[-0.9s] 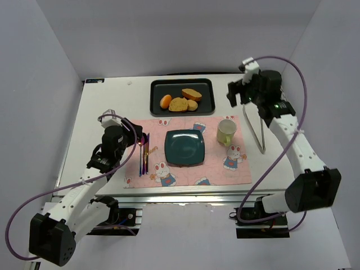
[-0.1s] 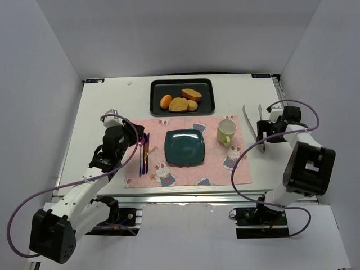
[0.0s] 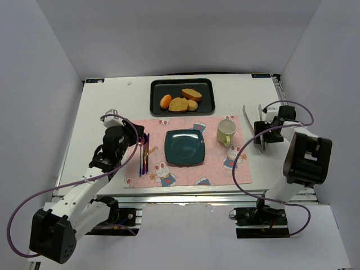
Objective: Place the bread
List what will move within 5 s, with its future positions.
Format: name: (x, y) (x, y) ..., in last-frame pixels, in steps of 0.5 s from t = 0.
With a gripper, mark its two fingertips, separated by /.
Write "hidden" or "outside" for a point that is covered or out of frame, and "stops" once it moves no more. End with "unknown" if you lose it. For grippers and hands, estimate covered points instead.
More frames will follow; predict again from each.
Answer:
metal tongs: (256, 128) (256, 127) (244, 103) (214, 94) (209, 98) (208, 98) (209, 95) (211, 121) (213, 141) (209, 128) (207, 109)
bread slice: (192, 94) (192, 94) (192, 94) (191, 94) (192, 94) (191, 94) (190, 88) (185, 113) (185, 138) (185, 143) (185, 143)
robot's right gripper: (254, 142)/(269, 140) (257, 131)/(260, 131) (250, 111)/(254, 110) (210, 103)/(213, 97) (213, 102)/(216, 97) (211, 103)/(214, 99) (212, 100)/(213, 99) (215, 116)/(216, 115) (218, 150)/(219, 144) (211, 129)/(213, 126) (204, 111)/(209, 110)

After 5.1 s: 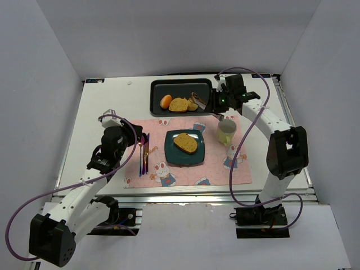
metal tongs: (206, 106) (205, 108) (203, 109) (201, 107) (207, 103) (209, 130) (211, 145) (214, 140) (230, 121) (260, 128) (259, 130)
bread slice: (178, 105) (178, 105) (178, 105) (177, 103) (182, 95) (177, 123) (178, 141) (181, 141) stops
robot's left gripper: (134, 130)/(141, 126) (134, 131)/(141, 126) (134, 131)/(142, 127) (134, 131)/(141, 127) (134, 131)/(141, 127) (134, 131)/(142, 126) (134, 131)/(142, 126) (134, 131)/(142, 126) (139, 127)/(140, 127) (143, 131)/(150, 128) (145, 133)/(153, 129)
robot's right gripper: (204, 111)/(209, 111) (202, 112)/(207, 112) (201, 113)/(205, 114) (200, 112)/(202, 112) (207, 107)/(208, 107) (210, 135)/(211, 134) (212, 149)/(214, 149) (215, 145)/(219, 145) (234, 114)/(235, 113) (260, 136)/(261, 136) (256, 131)/(273, 129)

